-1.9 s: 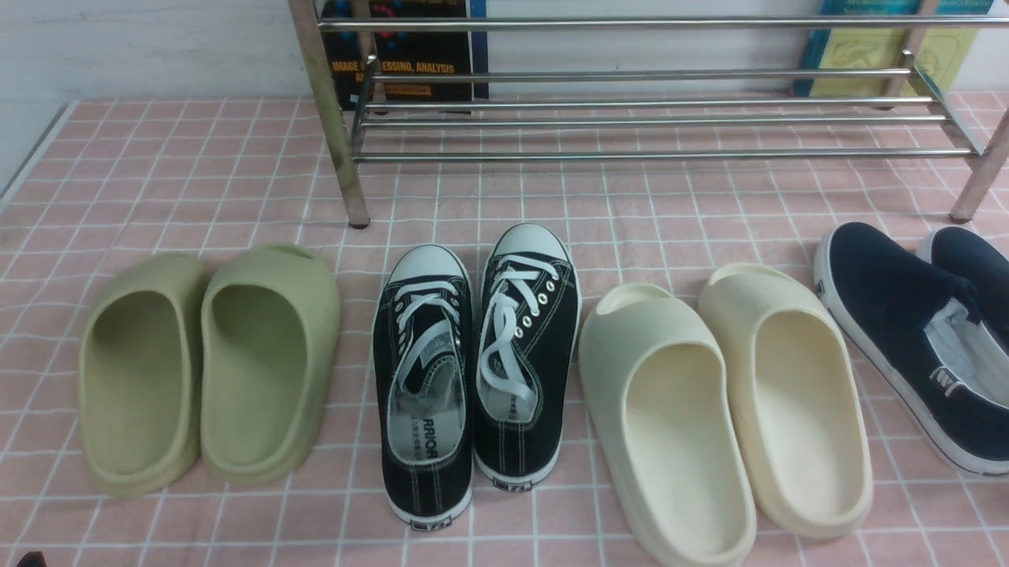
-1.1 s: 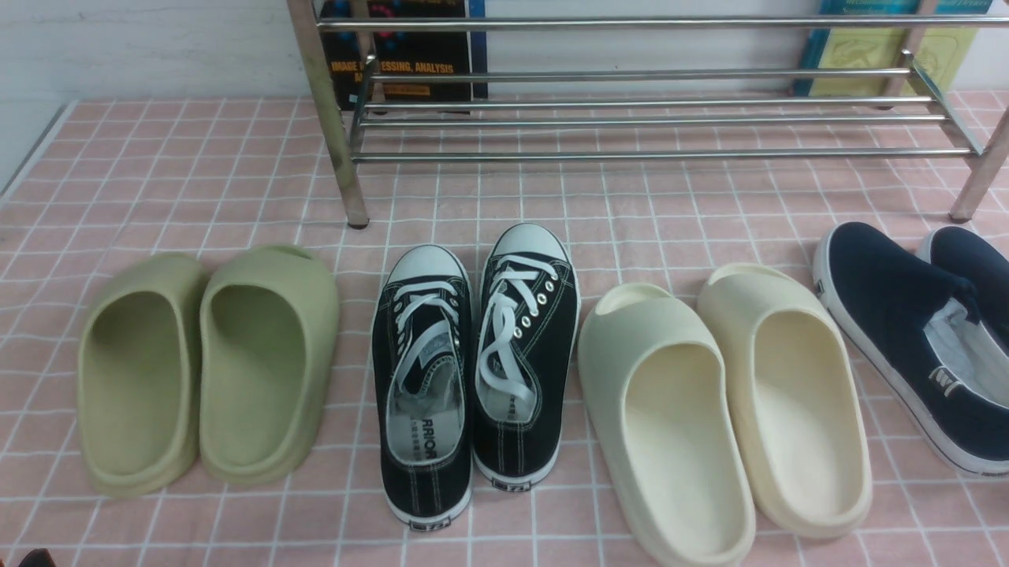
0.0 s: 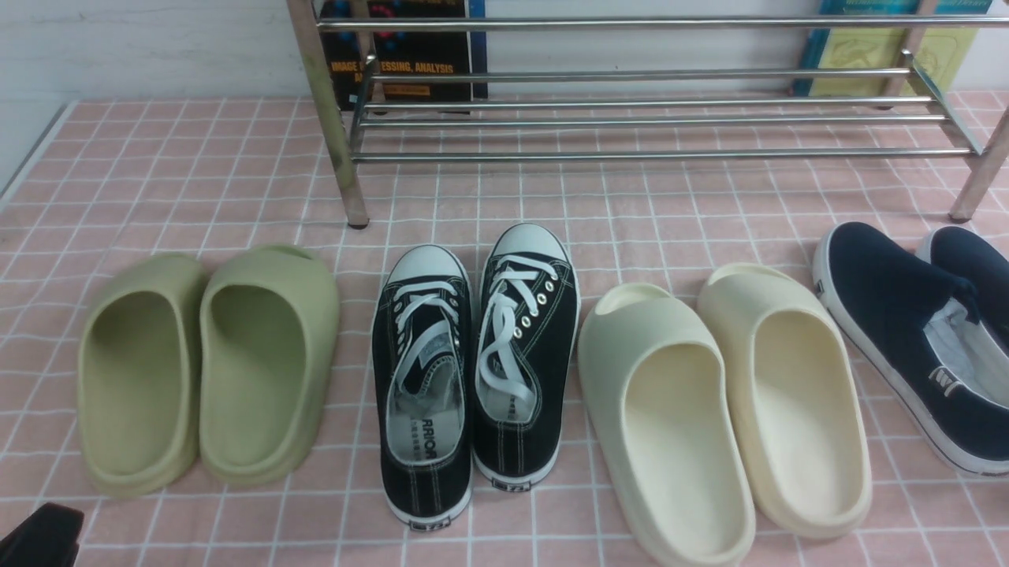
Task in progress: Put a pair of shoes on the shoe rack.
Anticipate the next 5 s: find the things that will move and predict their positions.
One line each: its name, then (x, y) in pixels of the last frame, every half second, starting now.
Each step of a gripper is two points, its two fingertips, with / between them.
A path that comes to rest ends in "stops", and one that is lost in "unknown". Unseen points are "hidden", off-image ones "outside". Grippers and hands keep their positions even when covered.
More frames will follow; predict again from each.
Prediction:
black lace-up canvas sneaker: (423, 387) (423, 387) (423, 387) (423, 387) (429, 369) (451, 211) (458, 155) (450, 135) (441, 124) stops
black lace-up canvas sneaker: (525, 356) (525, 356) (525, 356) (525, 356) (527, 356) (529, 345) (529, 344) (528, 345) (528, 345) (528, 345) (539, 315)
robot's left gripper: (52, 527)/(56, 502) outside (26, 432)/(49, 431) (346, 393)/(429, 401) (421, 392)/(424, 392) (433, 173)/(435, 173) (421, 148)/(423, 148) (403, 80)/(405, 79) (408, 112)/(429, 106) (383, 120)/(441, 121) (478, 343)/(534, 356)

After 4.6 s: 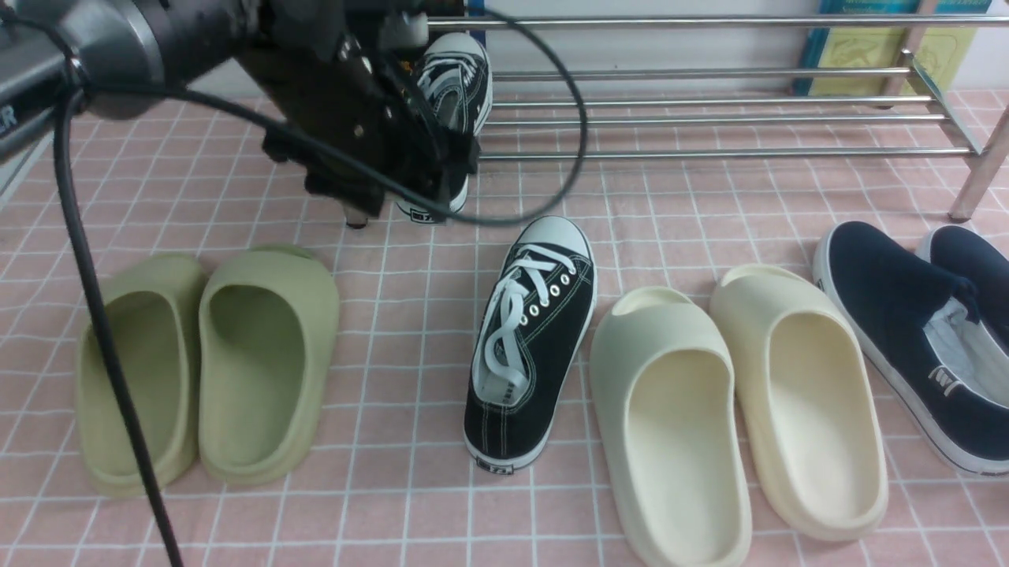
black lace-up canvas sneaker: (528, 345) (542, 308) (555, 270) (552, 214) (544, 152) (535, 131) stops
robot's left gripper: (409, 185)/(467, 190) (488, 338)/(540, 349) (506, 300)/(507, 300) (526, 171)/(528, 171) (537, 112)/(539, 112) (501, 98)/(516, 96) (412, 16)/(457, 21) outside (99, 252)/(100, 252) (20, 364)/(21, 365) outside

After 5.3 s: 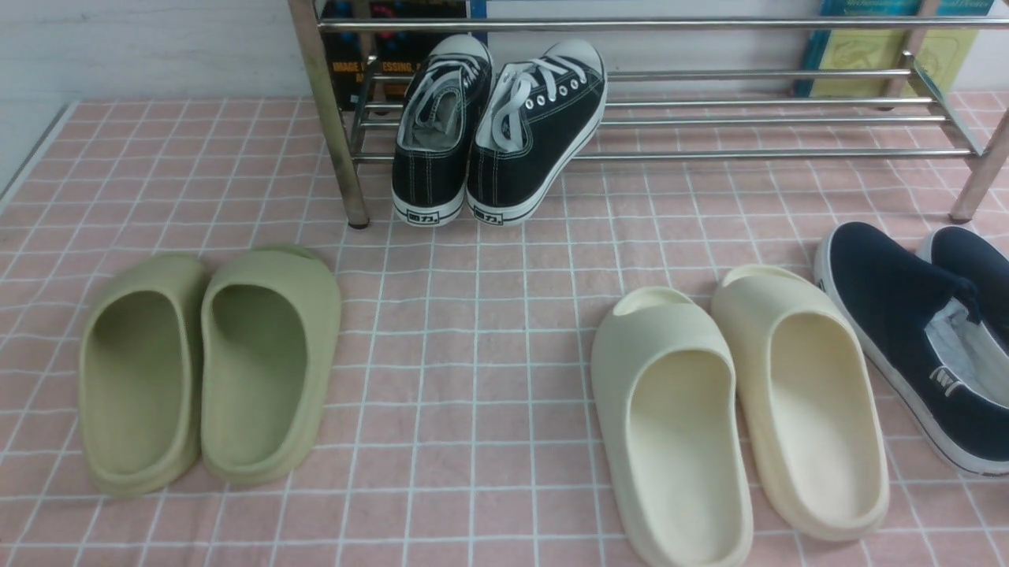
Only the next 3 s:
robot's left gripper: outside (39, 549)/(42, 549) (43, 550)/(47, 550) stops

